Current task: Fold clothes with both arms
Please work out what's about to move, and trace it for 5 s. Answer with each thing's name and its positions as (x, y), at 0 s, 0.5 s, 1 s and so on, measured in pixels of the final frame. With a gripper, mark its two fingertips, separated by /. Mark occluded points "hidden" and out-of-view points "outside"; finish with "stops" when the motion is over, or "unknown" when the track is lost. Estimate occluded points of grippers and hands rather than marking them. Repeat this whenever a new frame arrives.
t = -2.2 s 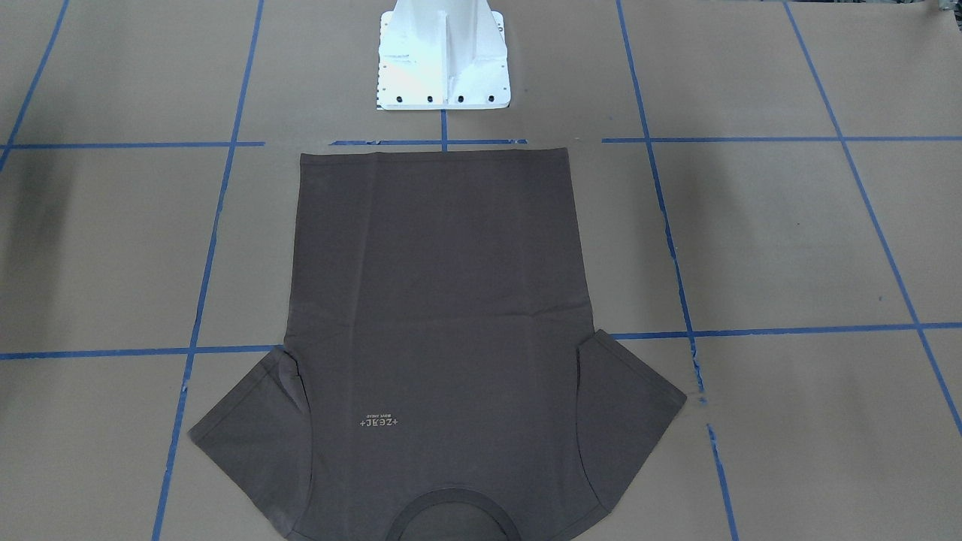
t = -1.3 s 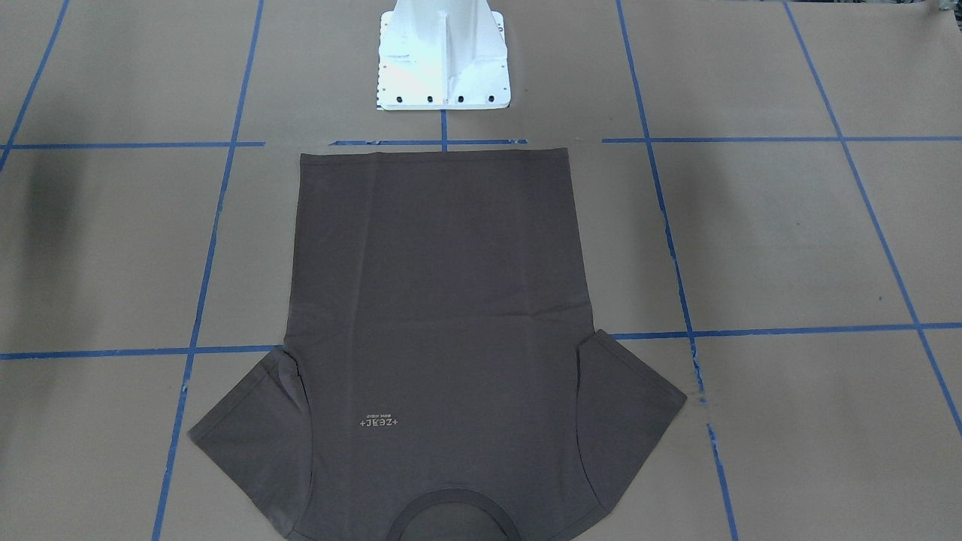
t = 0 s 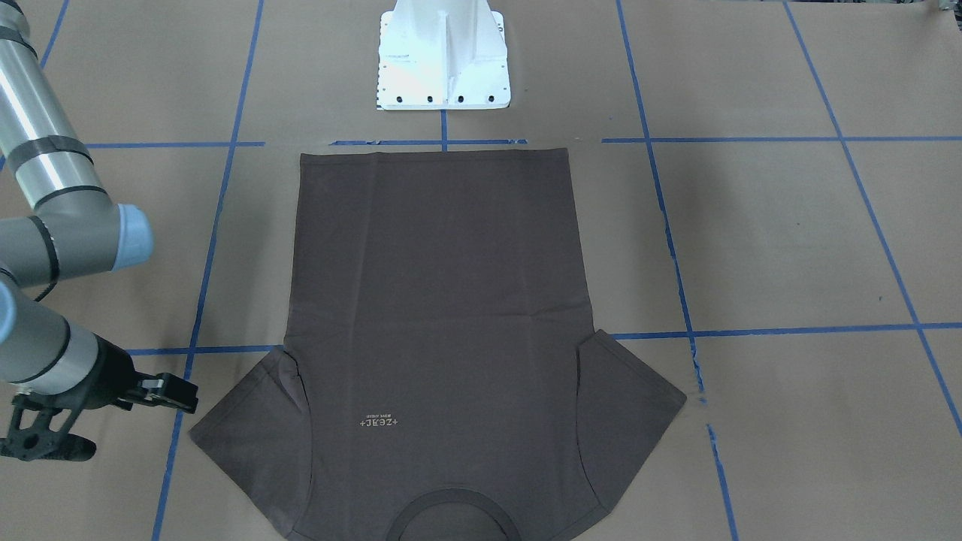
robot's left gripper: outside outside outside outside outside outside outside outside (941, 250)/(889, 228) (774, 289)/(725, 277) (696, 352)/(649, 352)
robot's right gripper: (191, 405)/(133, 403) (221, 431)/(167, 419) (220, 435)/(175, 421) (216, 434)/(178, 422) (202, 430)/(200, 430) (257, 432)/(256, 432) (324, 430)/(323, 430) (339, 431)/(328, 427) (376, 424)/(328, 408) (345, 344)/(292, 333) (308, 296)/(257, 288)

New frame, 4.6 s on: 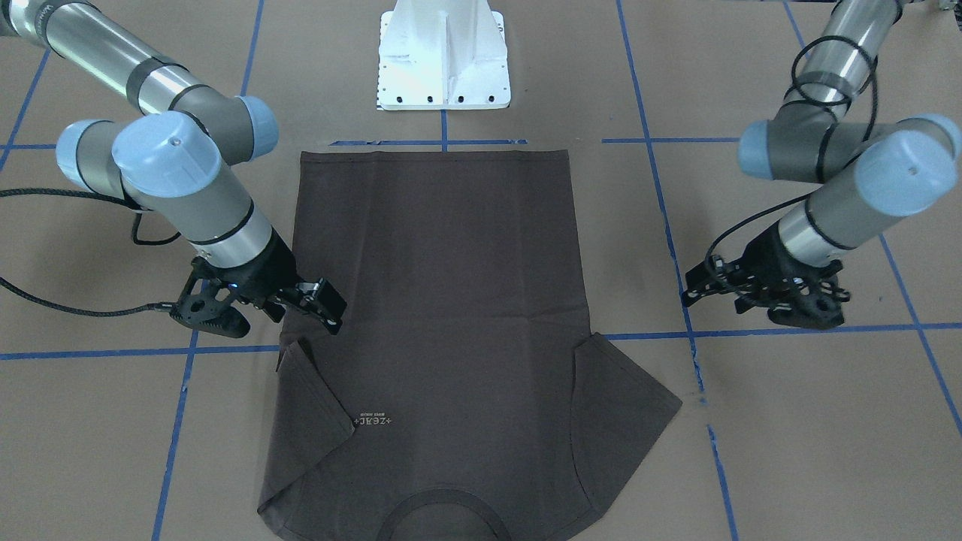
robot's left gripper: (739, 307)/(690, 298) (696, 365)/(649, 366) (695, 393)/(654, 395) (690, 401)/(655, 403) (672, 404)/(670, 405) (654, 407)/(653, 407) (599, 392)/(598, 392) (577, 401)/(576, 401) (564, 407)/(563, 407) (558, 410)/(557, 410) (548, 410)/(547, 410)
robot's right gripper: (333, 324)/(281, 314) (306, 295)/(255, 287) (303, 296)/(253, 287) (304, 297)/(253, 288) (303, 297)/(252, 288) (302, 296)/(252, 287) (300, 300)/(250, 290) (295, 300)/(245, 290) stops

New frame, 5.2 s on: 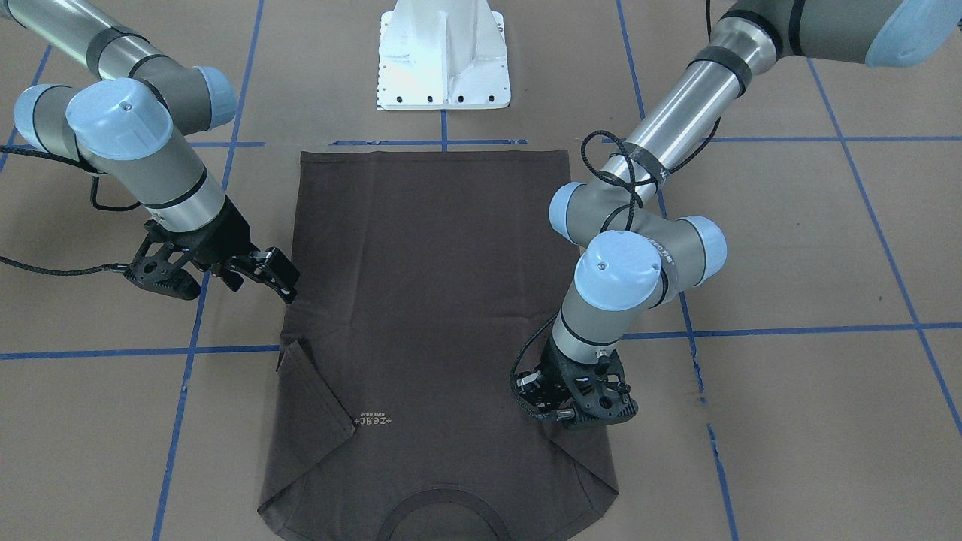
robot's left gripper: (547, 409)/(545, 410) (557, 388)/(523, 391) (566, 296)/(528, 294) (565, 261)/(529, 258) (562, 254)/(524, 252) (562, 254)/(523, 252) (563, 254)/(523, 252) (562, 250)/(521, 248) (555, 198)/(520, 198) (559, 163)/(528, 169) (569, 155)/(541, 163)
robot's right gripper: (291, 299)/(242, 288) (307, 281)/(258, 272) (350, 191)/(303, 182) (347, 147)/(309, 132) (336, 147)/(309, 129) (324, 162)/(301, 145) (317, 163)/(304, 154) (311, 158)/(311, 157) stops

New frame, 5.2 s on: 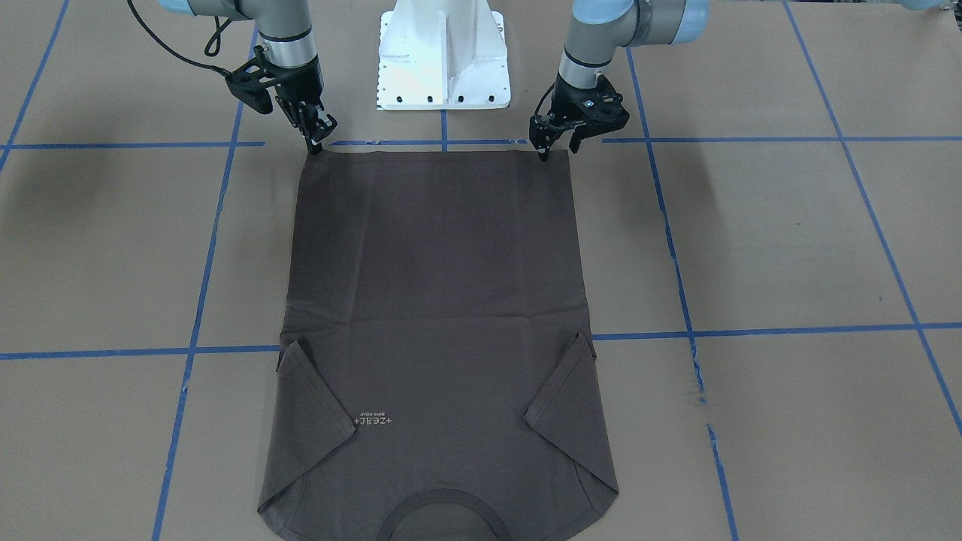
dark brown T-shirt: (439, 358) (439, 358) (439, 358) (439, 354) (440, 333) (440, 313) (441, 310) (443, 333) (446, 356) (448, 368) (450, 371)
robot's left gripper: (570, 155)/(542, 162) (571, 155)/(546, 162) (571, 156)/(552, 162) (558, 155)/(557, 155) (549, 115)/(548, 115) (541, 88)/(540, 88) (549, 128)/(548, 128) (577, 205)/(576, 205) (596, 291)/(595, 291) (630, 351)/(629, 352) (634, 378)/(633, 378)
robot's right gripper: (317, 154)/(316, 153) (316, 154)/(316, 154) (316, 156)/(315, 155) (313, 157)/(313, 156) (307, 121)/(307, 121) (302, 87)/(301, 87) (290, 134)/(290, 133) (277, 227)/(276, 226) (262, 323)/(261, 322) (265, 398)/(264, 397) (275, 422)/(274, 421)

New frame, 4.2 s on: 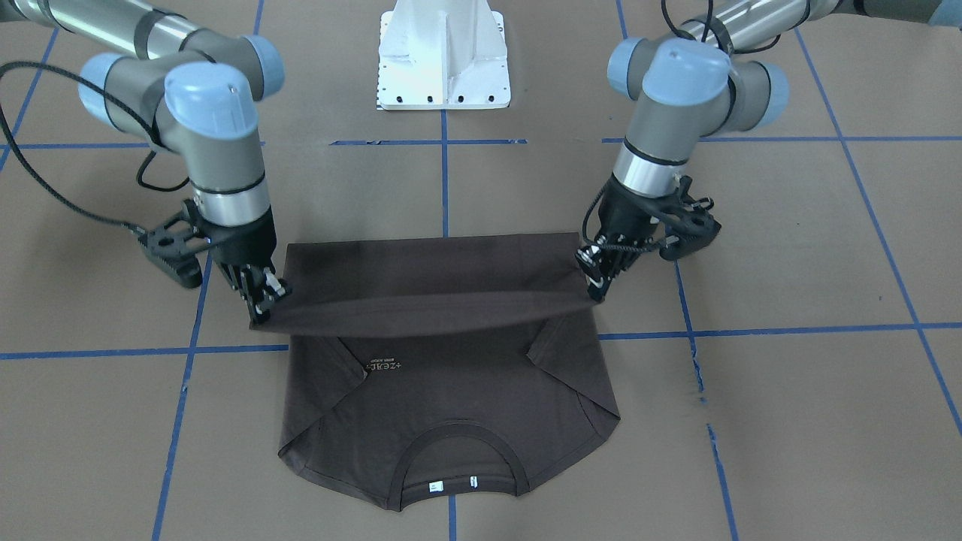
dark brown T-shirt: (446, 365) (449, 369) (451, 373) (454, 377) (454, 377) (454, 377) (454, 377) (454, 377) (454, 377) (445, 362) (417, 315)
robot's left gripper: (610, 321)/(609, 321) (635, 363)/(634, 363) (633, 386)/(632, 387) (627, 381)/(607, 386) (626, 374)/(591, 382) (623, 371)/(588, 380) (620, 370)/(585, 378) (621, 369)/(588, 378) stops
robot's right gripper: (263, 354)/(262, 353) (269, 414)/(268, 413) (286, 420)/(283, 417) (309, 406)/(295, 395) (300, 328)/(282, 316) (302, 294)/(283, 281) (309, 289)/(288, 275) (312, 289)/(292, 276) (307, 289)/(297, 283) (302, 286)/(302, 286) (297, 240)/(297, 240)

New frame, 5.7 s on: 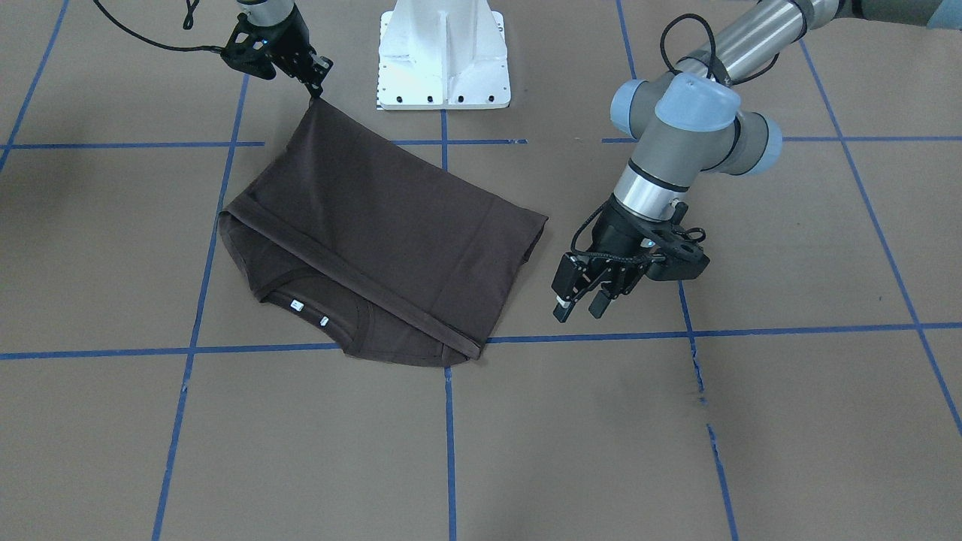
dark brown T-shirt: (376, 245) (372, 240) (371, 239) (371, 239) (373, 239) (379, 240) (388, 245) (415, 282) (434, 311) (442, 329) (442, 329)
robot's left gripper: (597, 323)/(564, 327) (550, 247)/(520, 247) (541, 208)/(513, 212) (537, 210)/(512, 215) (547, 211)/(520, 218) (539, 220)/(534, 222) (549, 234)/(548, 234) (559, 318)/(558, 318) (541, 429)/(539, 430) (558, 388)/(534, 393) (581, 329)/(539, 333)
robot's right gripper: (319, 96)/(319, 96) (331, 79)/(312, 74) (329, 97)/(292, 85) (326, 104)/(289, 91) (325, 105)/(288, 93) (324, 107)/(287, 94) (322, 111)/(285, 98) (332, 117)/(297, 105) (354, 126)/(319, 117) (374, 153)/(336, 143) (408, 167)/(359, 165)

